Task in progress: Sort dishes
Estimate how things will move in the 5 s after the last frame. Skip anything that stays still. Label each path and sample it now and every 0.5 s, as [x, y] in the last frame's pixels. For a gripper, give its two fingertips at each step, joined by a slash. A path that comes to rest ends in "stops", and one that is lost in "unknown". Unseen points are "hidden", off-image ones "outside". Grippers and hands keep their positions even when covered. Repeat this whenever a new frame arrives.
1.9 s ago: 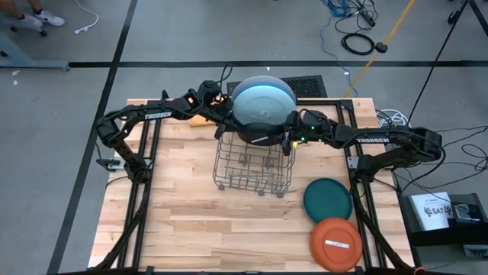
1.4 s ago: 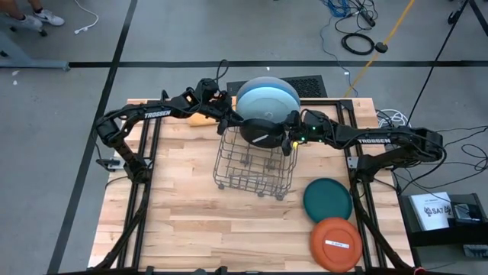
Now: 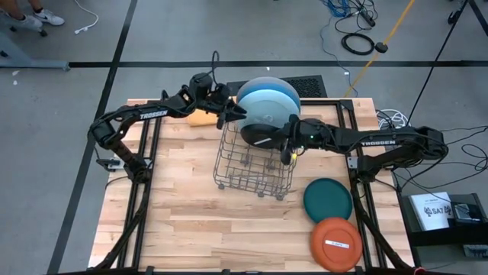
robot's left gripper: [246, 113]/[246, 117] [246, 126]/[244, 131] [250, 140]/[249, 147] [255, 157]/[254, 164] [252, 198]/[250, 206] [250, 215]/[249, 223] [262, 217]/[261, 225] [280, 248]/[277, 255] [292, 252]/[289, 258] [300, 242]/[299, 247] [306, 254]/[306, 258]
robot's right gripper: [266, 143]/[269, 134] [268, 122]/[272, 114] [290, 150]/[293, 141] [303, 191]/[305, 181] [308, 222]/[309, 212] [314, 238]/[317, 228] [329, 249]/[332, 240] [329, 248]/[333, 239] stops

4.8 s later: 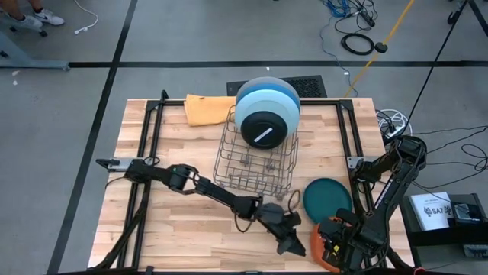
robot's left gripper: [306, 253]/[305, 257] [305, 252]/[306, 256] [304, 242]/[306, 246] [305, 234]/[309, 240] [304, 232]/[309, 238] [309, 264]/outside [303, 262]/outside [308, 263]/outside [308, 248]/[311, 260] [309, 241]/[314, 250] [307, 232]/[312, 243]
robot's right gripper: [325, 243]/[328, 234] [329, 251]/[332, 242] [328, 251]/[332, 242] [328, 251]/[331, 241] [326, 248]/[329, 239] [325, 248]/[329, 239] [322, 246]/[324, 236] [320, 249]/[323, 238] [313, 249]/[315, 237] stops

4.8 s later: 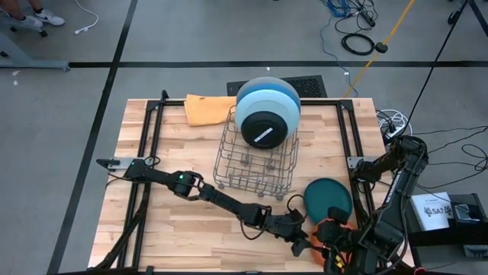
orange plate: [336, 244] [336, 244] [336, 244] [336, 244] [336, 244] [336, 244] [336, 242] [333, 231] [330, 228] [332, 216] [332, 206]
robot's left gripper: [307, 237]/[312, 246] [307, 232]/[310, 244] [307, 234]/[307, 247] [306, 231]/[305, 244] [306, 225]/[305, 238] [310, 222]/[309, 236] [316, 221]/[314, 236] [316, 225]/[314, 240] [316, 224]/[313, 240] [316, 226]/[312, 243] [308, 232]/[303, 249]
robot's right gripper: [312, 248]/[313, 236] [311, 248]/[312, 236] [311, 248]/[312, 236] [321, 268]/[324, 257] outside/[335, 273] outside [343, 272]/[343, 272] [341, 253]/[341, 253] [330, 268]/[330, 268] [326, 251]/[326, 251] [322, 231]/[322, 231]

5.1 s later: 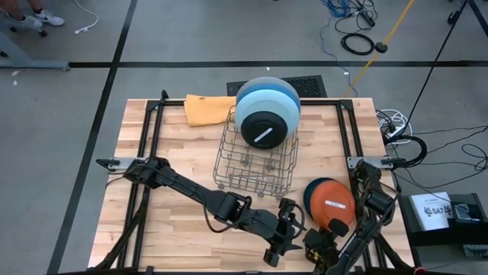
robot's left gripper: [307, 232]/[303, 249] [305, 232]/[300, 249] [304, 231]/[298, 249] [304, 211]/[301, 227] [295, 227]/[294, 236] [306, 240]/[307, 248] [309, 214]/[312, 217] [307, 205]/[312, 210] [309, 209]/[313, 214] [312, 242]/[309, 250] [273, 195]/[273, 203]
robot's right gripper: [321, 227]/[321, 227] [313, 221]/[313, 221] [291, 233]/[291, 233] [295, 243]/[295, 243] [308, 244]/[308, 244] [307, 236]/[307, 236] [304, 233]/[304, 233] [303, 234]/[303, 234] [303, 235]/[303, 235] [308, 242]/[308, 242] [304, 240]/[304, 240]

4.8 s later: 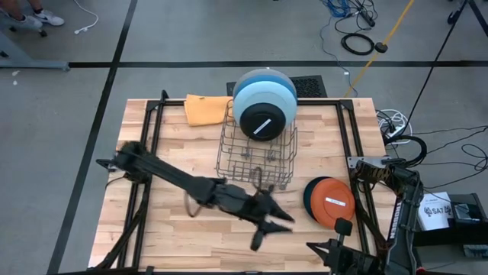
robot's left gripper: [296, 225]/[294, 234] [242, 189]/[243, 197] [231, 197]/[231, 204] [225, 203]/[225, 210] [224, 201]/[224, 208] [224, 203]/[224, 210] [225, 203]/[224, 210] [273, 236]/[271, 241] [308, 225]/[310, 228] [310, 210]/[314, 212] [308, 202]/[314, 205]
robot's right gripper: [307, 243]/[307, 243] [295, 233]/[295, 233] [267, 221]/[267, 220] [285, 218]/[297, 212] [300, 219]/[312, 215] [302, 217]/[314, 214] [294, 215]/[306, 211] [290, 208]/[296, 202] [305, 191]/[305, 190] [314, 196]/[314, 196] [316, 199]/[316, 199]

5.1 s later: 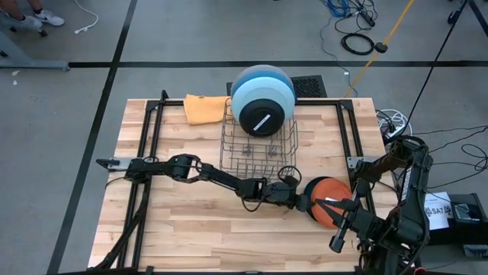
orange plate: [332, 203] [332, 203] [332, 203] [332, 203] [333, 203] [334, 202] [335, 201] [333, 195] [332, 189] [333, 187] [337, 189]
dark teal plate: [327, 200] [327, 200] [327, 200] [327, 200] [327, 200] [327, 200] [327, 200] [322, 196] [314, 193] [309, 193] [308, 194]
robot's left gripper: [310, 201]/[316, 203] [309, 200]/[315, 203] [309, 200]/[315, 203] [309, 203]/[315, 205] [311, 201]/[317, 203] [314, 200]/[316, 201] [318, 197]/[320, 198] [323, 195]/[323, 196] [326, 193]/[326, 193] [327, 194]/[327, 194] [326, 200]/[326, 200]

